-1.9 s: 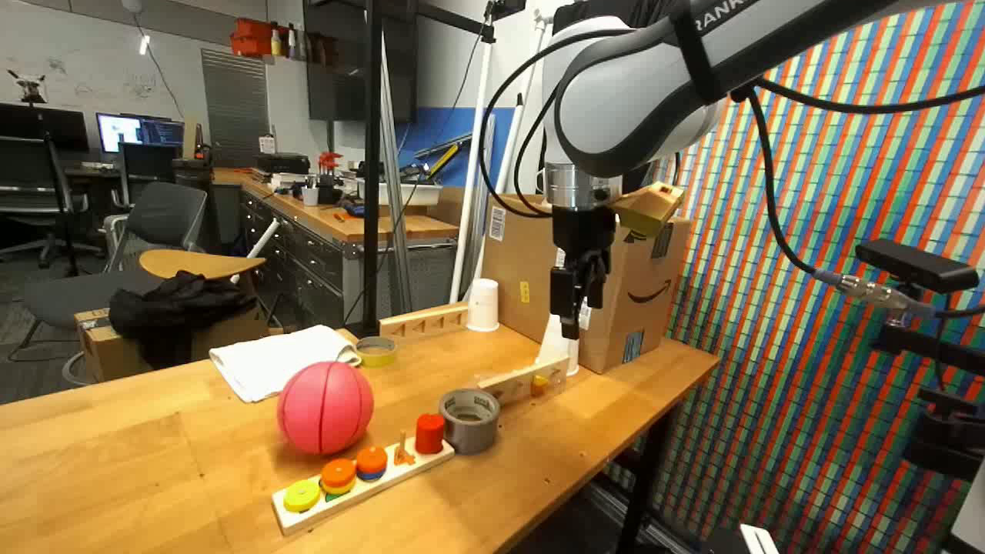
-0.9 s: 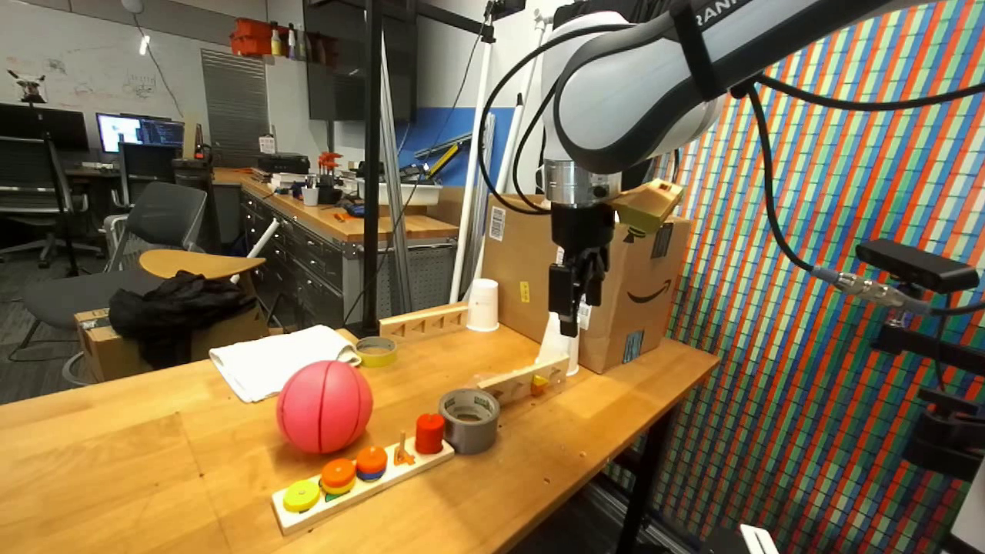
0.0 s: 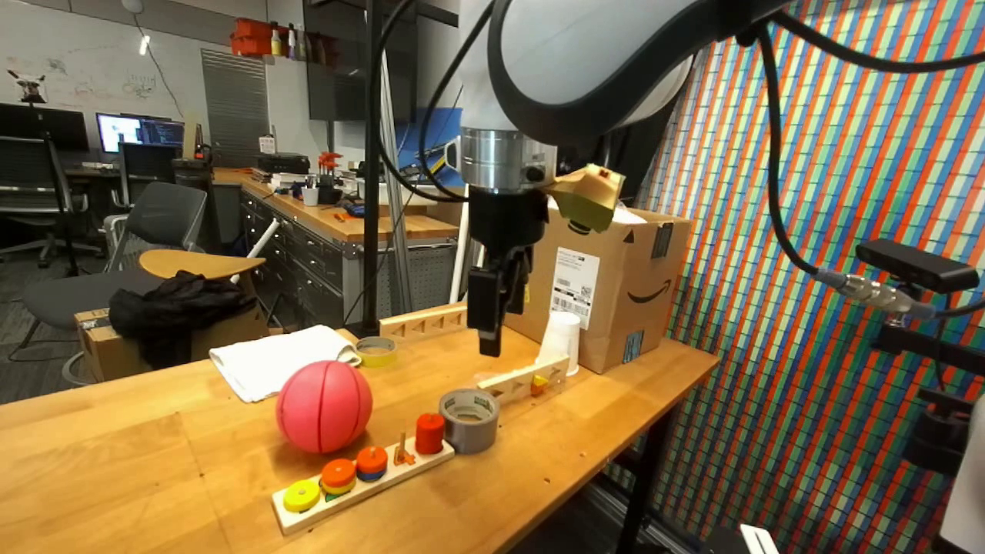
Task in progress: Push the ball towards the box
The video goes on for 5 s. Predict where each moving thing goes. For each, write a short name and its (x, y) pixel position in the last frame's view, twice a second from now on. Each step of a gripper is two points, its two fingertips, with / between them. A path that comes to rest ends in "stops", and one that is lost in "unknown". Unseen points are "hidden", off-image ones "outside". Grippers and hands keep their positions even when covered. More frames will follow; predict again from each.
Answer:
pink basketball: (325, 408) (323, 408) (324, 408) (325, 408) (325, 408) (325, 408) (339, 394) (388, 366) (430, 365) (443, 365) (440, 366)
gripper: (515, 311)/(494, 350) (403, 333)/(373, 391) (286, 377)/(237, 455) (234, 396)/(177, 464) (231, 419)/(174, 481) (263, 402)/(213, 453) (309, 379)/(271, 424) (414, 248)/(391, 280) (388, 303)/(364, 343) (382, 355)/(358, 405) (397, 372)/(374, 423)

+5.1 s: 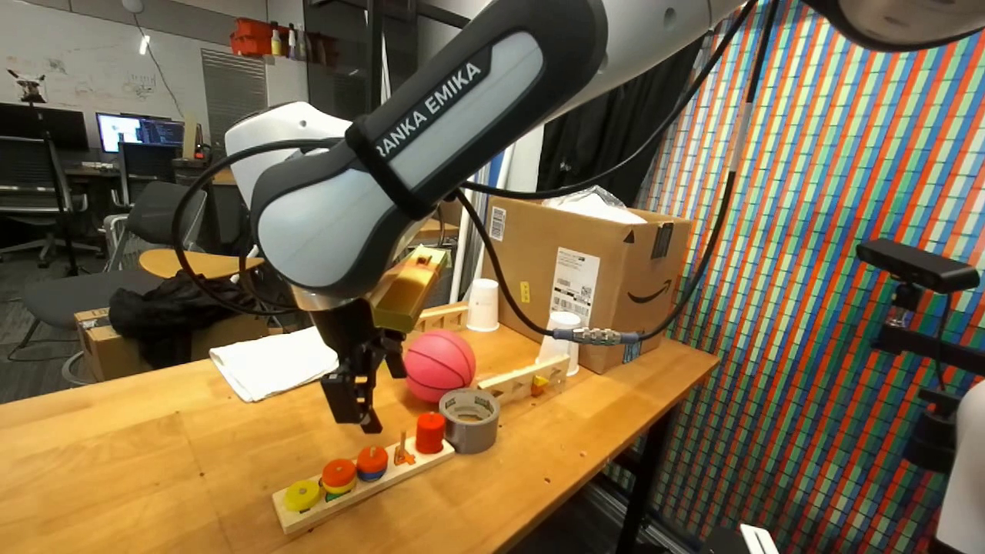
pink basketball: (439, 366) (440, 366) (440, 366) (472, 347) (504, 338) (510, 338) (517, 342) stops
grey duct tape roll: (469, 420) (469, 420) (469, 420) (469, 420) (469, 420) (469, 420) (469, 420) (469, 420) (469, 420) (478, 415) (489, 423)
gripper: (399, 377)/(376, 427) (406, 380)/(379, 427) (424, 373)/(398, 412) (482, 286)/(460, 316) (512, 262)/(491, 291) (495, 353)/(476, 392) (487, 379)/(472, 424) (494, 357)/(479, 397) (497, 351)/(483, 389) stops

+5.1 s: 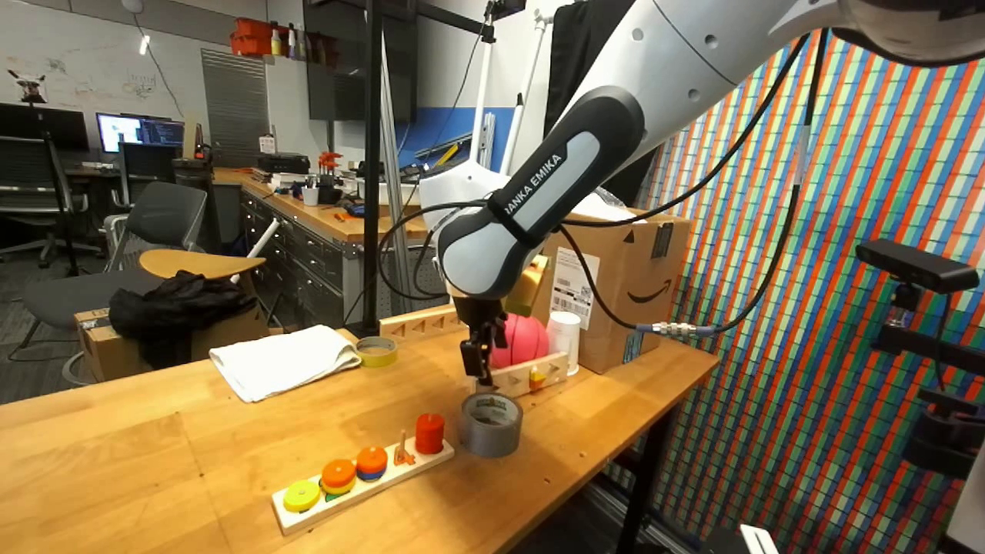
wooden shape board: (522, 379) (528, 385) (537, 394) stops
white plastic cup: (562, 343) (562, 343) (562, 343) (562, 343) (562, 343) (568, 347) (577, 353) stops
gripper: (501, 347)/(488, 382) (502, 329)/(488, 363) (513, 324)/(498, 356) (514, 332)/(499, 364) (502, 313)/(488, 344) (535, 284)/(522, 312) (551, 300)/(539, 329) (554, 323)/(544, 357) (550, 333)/(539, 369) (515, 337)/(502, 375) (509, 362)/(497, 399)

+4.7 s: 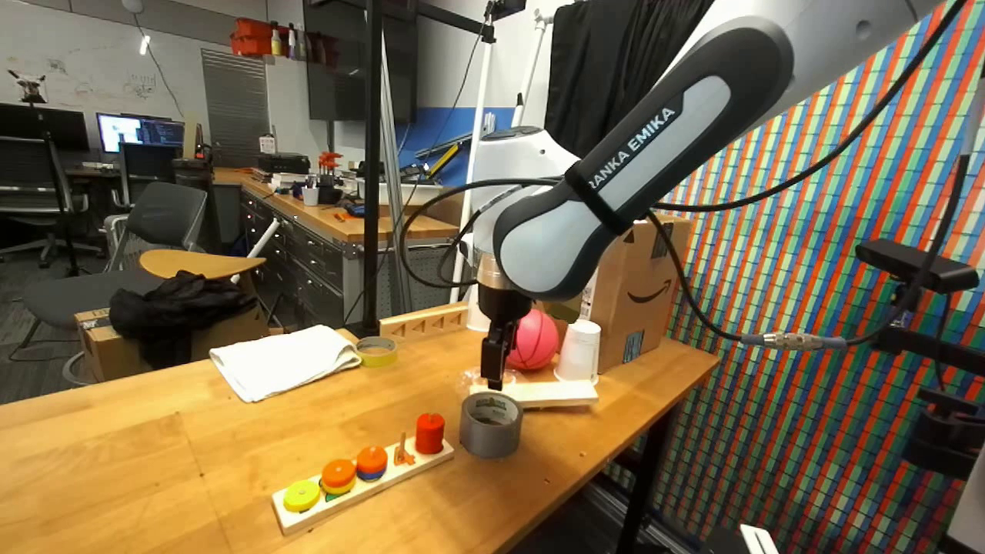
pink basketball: (528, 340) (525, 341) (523, 342) (525, 344) (526, 345) (526, 344) (526, 342) (530, 337) (538, 325) (512, 333) (488, 334)
grey duct tape roll: (491, 425) (497, 416) (502, 409) stops
gripper: (508, 348)/(496, 386) (516, 362)/(503, 396) (524, 332)/(508, 362) (537, 279)/(518, 304) (525, 305)/(506, 331) (515, 336)/(495, 362) (518, 354)/(500, 381) (512, 370)/(494, 395) (536, 311)/(519, 332) (514, 301)/(499, 325) (509, 307)/(495, 333)

